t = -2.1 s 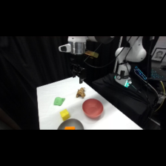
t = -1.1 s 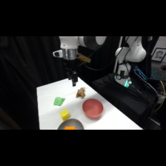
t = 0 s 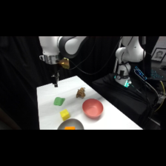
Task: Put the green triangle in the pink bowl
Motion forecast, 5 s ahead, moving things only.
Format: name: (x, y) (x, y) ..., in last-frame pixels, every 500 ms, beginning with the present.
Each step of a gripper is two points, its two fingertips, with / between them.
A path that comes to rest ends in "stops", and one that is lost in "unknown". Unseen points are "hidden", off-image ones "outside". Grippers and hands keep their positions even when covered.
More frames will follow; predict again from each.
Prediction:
green soft triangle: (59, 101) (59, 101) (59, 101) (59, 101) (59, 101) (59, 101) (59, 101) (59, 101) (59, 101) (57, 98) (58, 92)
black robot gripper: (56, 87)/(58, 80) (55, 88)/(57, 81) (55, 91)/(58, 84) (56, 94)/(59, 88) (56, 97)/(60, 91) (58, 101)/(61, 94) (59, 102)/(62, 96) (59, 103)/(61, 98) (59, 102)/(60, 99) (57, 98)/(58, 96) (59, 92)/(59, 90)

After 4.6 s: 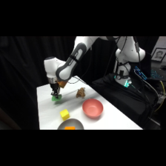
green soft triangle: (57, 98) (59, 90) (61, 83) (71, 83) (80, 85) (88, 91) (93, 96) (94, 99) (94, 103) (92, 106) (93, 108)
black robot gripper: (57, 98)/(57, 95) (59, 90)/(59, 88) (62, 83)/(61, 81) (71, 83)/(71, 80) (81, 85)/(80, 83) (89, 91)/(88, 89) (95, 95)/(93, 94) (96, 99)/(94, 97) (96, 102)/(94, 100) (94, 105)/(93, 103) (93, 107)/(90, 103)

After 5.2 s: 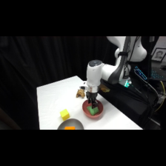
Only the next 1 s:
black robot gripper: (93, 108)/(89, 103) (95, 104)/(89, 98) (96, 100)/(90, 93)

